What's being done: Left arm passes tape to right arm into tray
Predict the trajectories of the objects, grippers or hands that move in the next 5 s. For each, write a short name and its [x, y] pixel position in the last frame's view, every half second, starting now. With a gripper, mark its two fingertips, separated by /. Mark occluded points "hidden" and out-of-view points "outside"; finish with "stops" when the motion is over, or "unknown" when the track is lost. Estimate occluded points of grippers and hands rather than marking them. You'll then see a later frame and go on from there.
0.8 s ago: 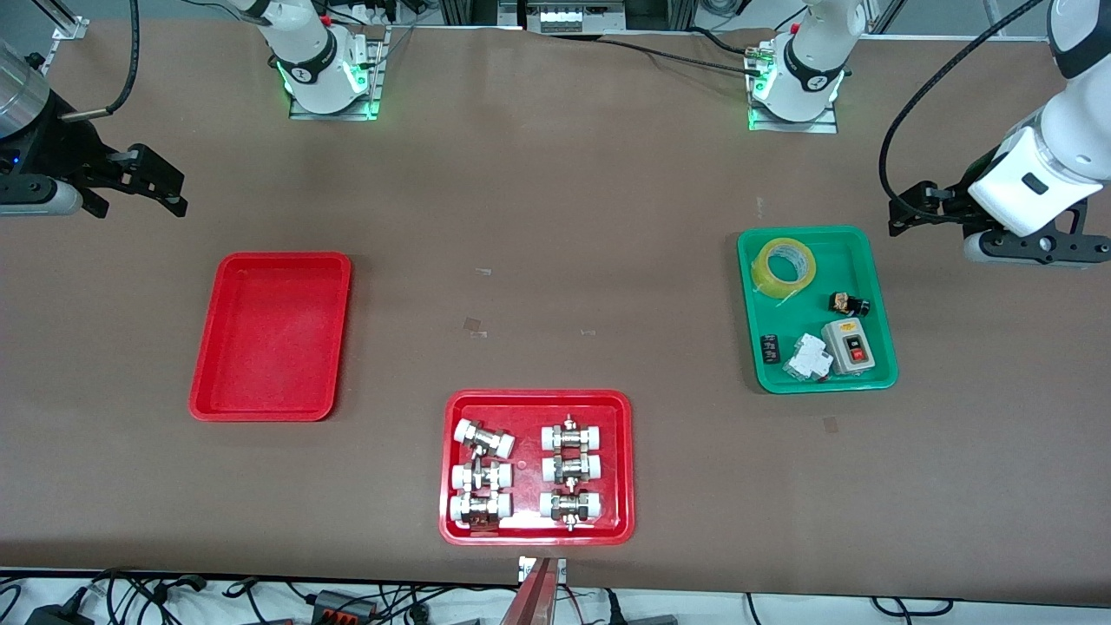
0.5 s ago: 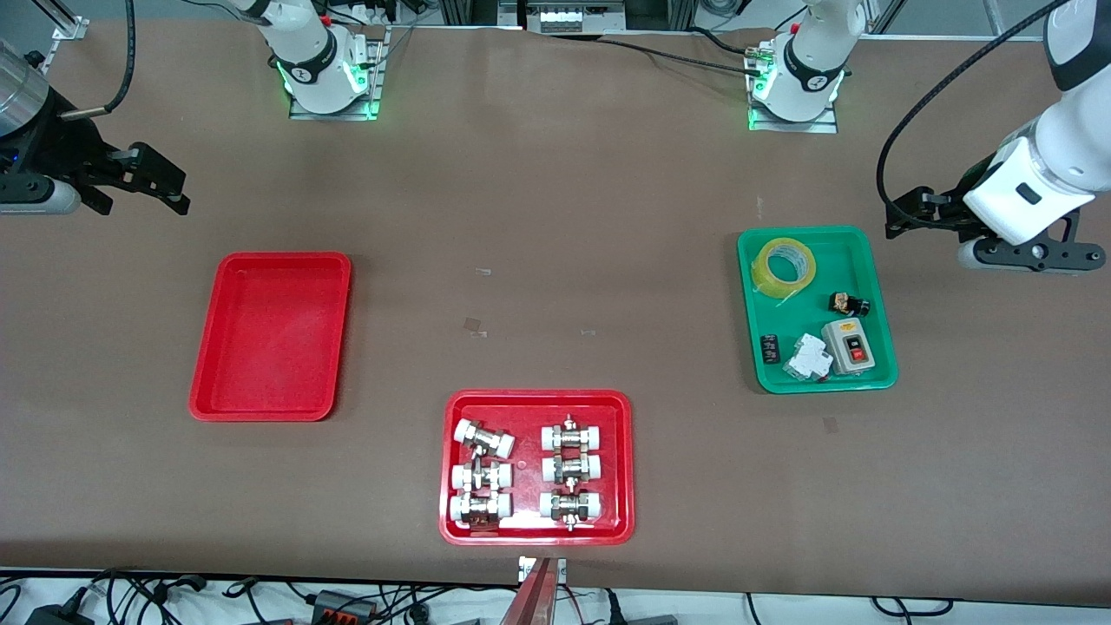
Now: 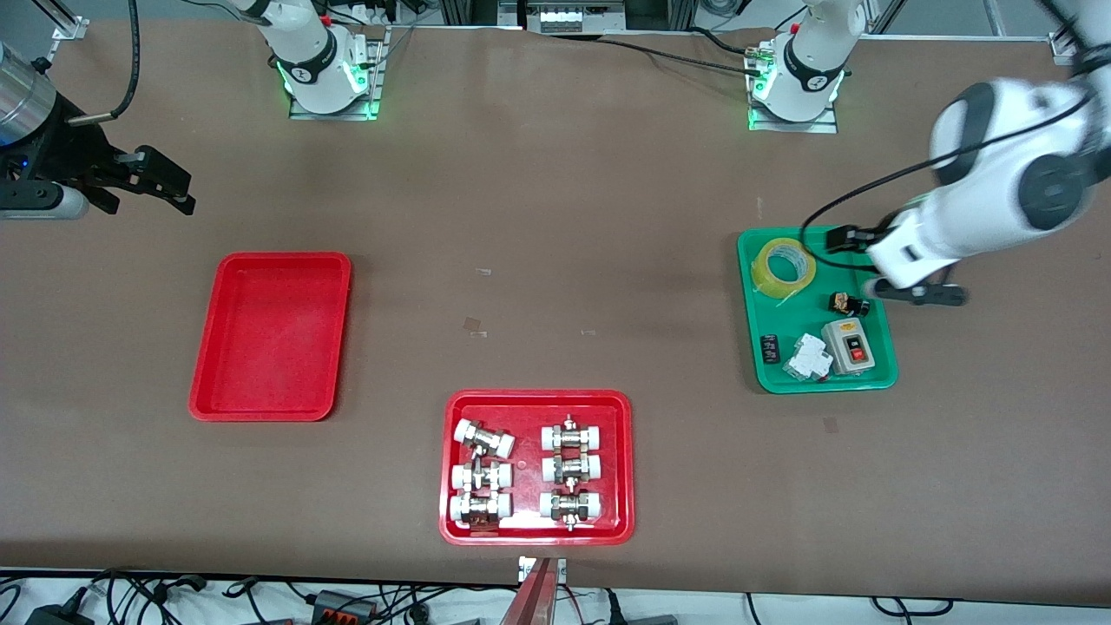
yellow tape roll: [783, 267] [783, 267] [783, 267] [788, 262] [753, 255] [641, 260] [533, 263] [467, 256] [430, 247] [429, 257] [433, 266]
robot's left gripper: [830, 248]/[884, 254] [782, 251]/[827, 257] [784, 264]/[816, 265] [801, 266]/[811, 266] [775, 263]/[787, 265] [648, 270]/[659, 275] [544, 280]/[555, 287] [489, 275]/[500, 283] [437, 261]/[448, 270] [441, 277]/[452, 286] [446, 286]/[457, 295]
robot's right gripper: [117, 207]/[189, 208] [120, 211]/[191, 212] [121, 211]/[192, 212] [121, 211]/[192, 212] [121, 211]/[192, 212] [121, 210]/[192, 211] [136, 208]/[205, 209] [234, 228]/[284, 217] [345, 280]/[383, 267] [399, 282]/[441, 267] [416, 285]/[441, 272]

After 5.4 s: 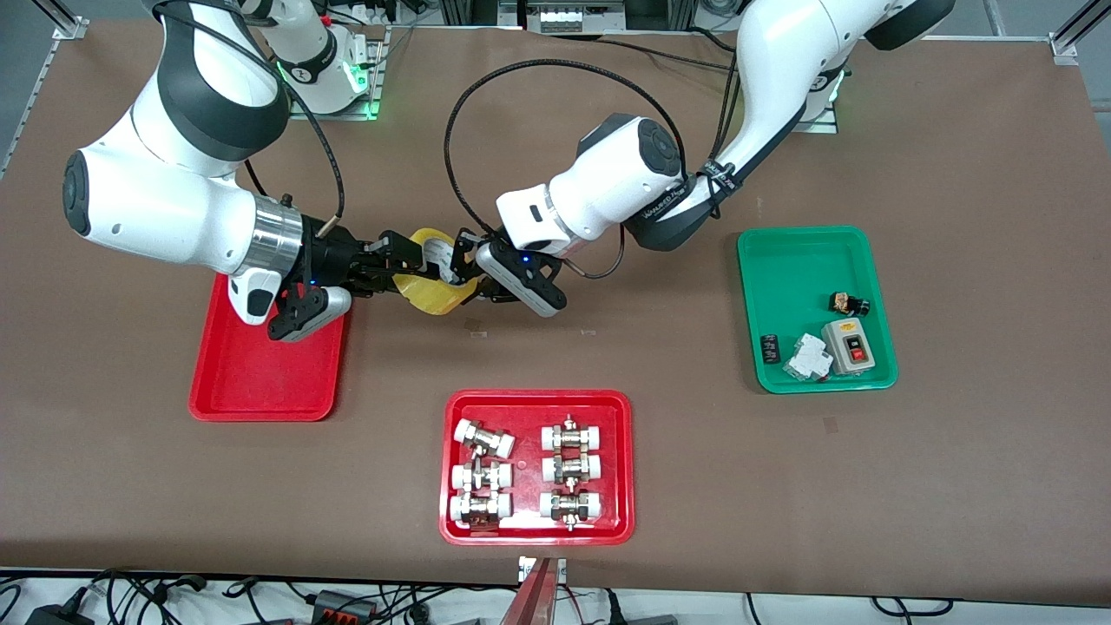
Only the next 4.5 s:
yellow tape roll: [436, 271] [436, 273] [407, 305] [343, 314] [285, 314] [289, 315] [277, 327] stops
robot's left gripper: [445, 290]/[456, 298] [445, 292]/[457, 302] [510, 318]/[560, 350] [760, 249]/[817, 282] [934, 226]/[1005, 245] [859, 239]/[926, 249] [883, 224]/[950, 233] [902, 224]/[972, 233] [889, 213]/[957, 225] [890, 204]/[958, 215]
robot's right gripper: [415, 288]/[440, 275] [415, 290]/[440, 276] [409, 294]/[433, 281] [315, 313]/[334, 303] [261, 312]/[268, 302] [274, 313]/[279, 301] [248, 335]/[266, 308] [173, 353]/[213, 322] [149, 286]/[214, 275] [123, 226]/[195, 225]

